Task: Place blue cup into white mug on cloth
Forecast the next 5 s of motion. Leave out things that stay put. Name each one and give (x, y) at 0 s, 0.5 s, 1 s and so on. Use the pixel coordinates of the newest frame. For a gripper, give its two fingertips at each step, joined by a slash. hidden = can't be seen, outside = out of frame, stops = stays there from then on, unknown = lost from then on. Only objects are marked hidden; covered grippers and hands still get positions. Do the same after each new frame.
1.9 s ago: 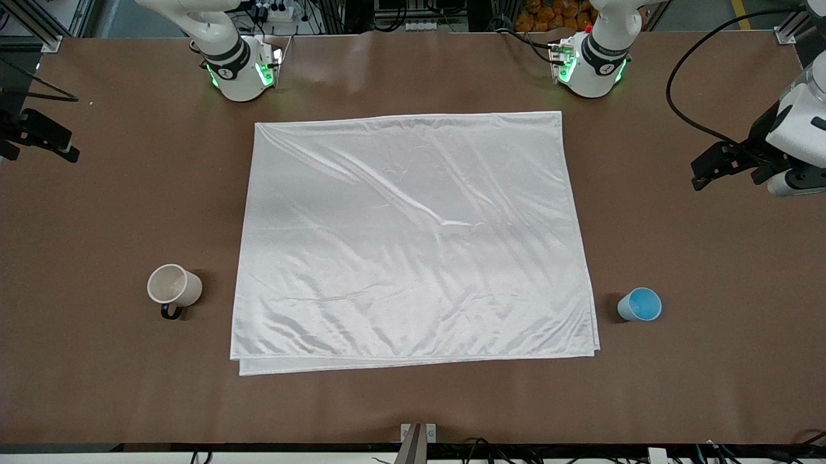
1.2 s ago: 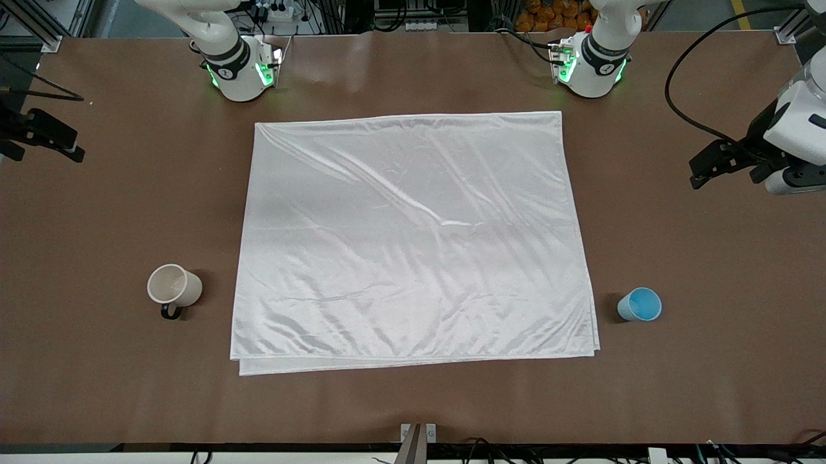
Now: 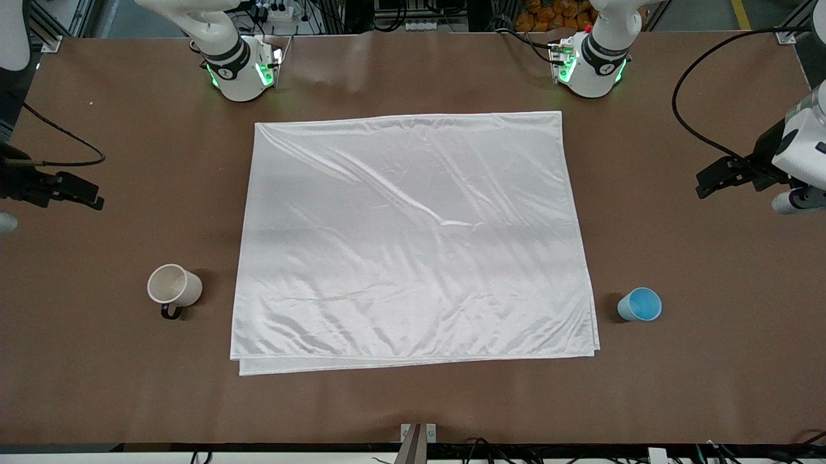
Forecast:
white mug with black handle: (174, 287) (174, 287) (174, 287) (174, 287) (174, 287) (174, 287) (175, 287) (181, 284) (186, 282) (217, 278) (254, 273)
robot's left gripper: (700, 195)/(752, 188) (691, 230)/(740, 224) (682, 260)/(726, 253) (676, 276)/(718, 270) (660, 289)/(699, 283) (647, 300)/(684, 295) (643, 303)/(679, 297) (637, 304)/(672, 298) (634, 306)/(668, 300) (638, 307)/(663, 303) (646, 307)/(652, 306)
robot's right gripper: (49, 202)/(100, 204) (82, 238)/(129, 240) (115, 265)/(156, 267) (120, 277)/(159, 280) (126, 286)/(163, 289) (135, 293)/(171, 296) (143, 301)/(178, 304) (159, 303)/(175, 304) (169, 303)/(176, 303) (193, 304)/(201, 303) (233, 300)/(240, 300)

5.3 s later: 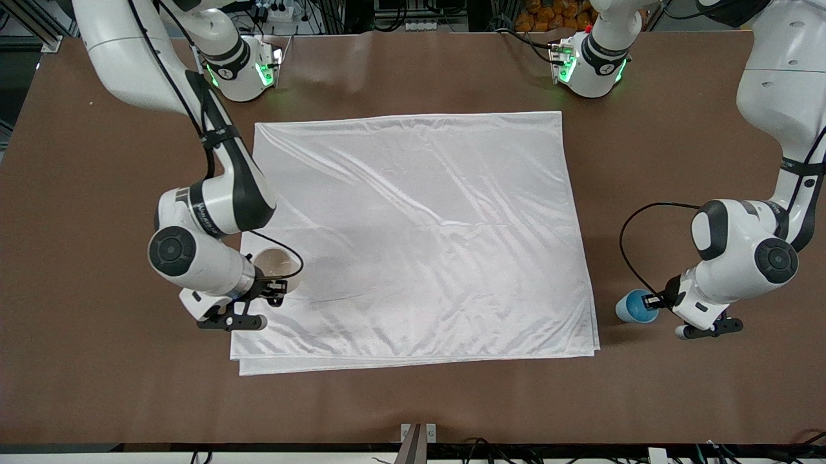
white mug with black handle: (276, 271) (307, 260) (347, 253) (383, 244) (400, 236) (407, 235) stops
blue cup: (636, 305) (634, 307) (634, 311) (635, 314) (630, 312) (620, 309) (607, 304) (573, 285) (540, 266) (512, 254) (478, 236)
robot's left gripper: (648, 306)/(650, 306) (645, 307)/(646, 307) (646, 312)/(647, 312) (649, 316)/(651, 316) (643, 315)/(645, 314) (636, 314)/(637, 314) (619, 307)/(621, 307) (595, 293)/(597, 293) (556, 268)/(558, 268) (532, 256)/(533, 256) (492, 235)/(494, 234)
robot's right gripper: (267, 295)/(275, 295) (302, 287)/(310, 286) (344, 280)/(351, 280) (379, 269)/(386, 269) (394, 258)/(401, 258) (400, 255)/(407, 255) (404, 255)/(412, 255) (399, 254)/(420, 255) (382, 258)/(418, 262) (315, 286)/(352, 291) (236, 298)/(278, 300)

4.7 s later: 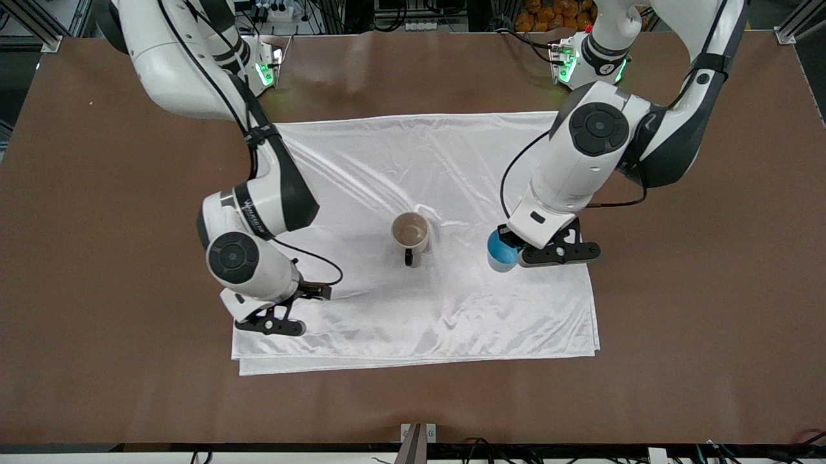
blue cup: (503, 250) (460, 226) (428, 211) (411, 213) (408, 218) (410, 224) (410, 228) stops
robot's left gripper: (519, 250)/(521, 250) (474, 224)/(476, 224) (444, 209)/(446, 208) (425, 211)/(426, 211) (421, 215)/(423, 215) (423, 217)/(424, 217) (422, 223)/(423, 223) (413, 224)/(427, 223) (399, 227)/(435, 224) (410, 237)/(449, 232) (456, 238)/(499, 228)
robot's right gripper: (279, 291)/(318, 296) (214, 302)/(256, 303) (150, 300)/(194, 299) (137, 275)/(182, 274) (122, 244)/(169, 243) (95, 203)/(145, 203) (60, 171)/(114, 173) (45, 162)/(101, 164) (33, 161)/(89, 165) stops

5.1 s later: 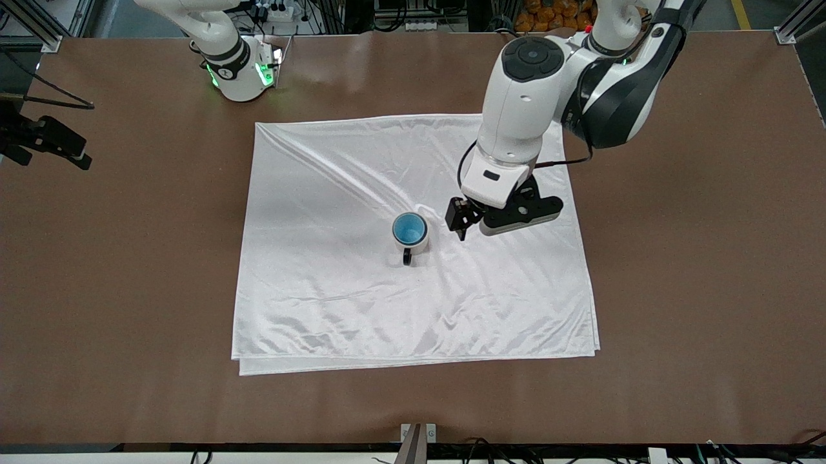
robot's left gripper: (462, 237)/(505, 226) (536, 234)/(584, 224) (595, 228)/(647, 221) (646, 219)/(698, 211) (658, 214)/(710, 205) (697, 210)/(751, 201) (708, 209)/(762, 201) (692, 195)/(747, 193) (693, 191)/(746, 189) (699, 190)/(752, 188) (703, 185)/(758, 183)
robot's right gripper: (31, 160)/(87, 164) (36, 162)/(91, 166) (40, 162)/(96, 165) (43, 163)/(98, 166) (44, 163)/(100, 166) (44, 163)/(100, 166) (46, 164)/(102, 166) stops

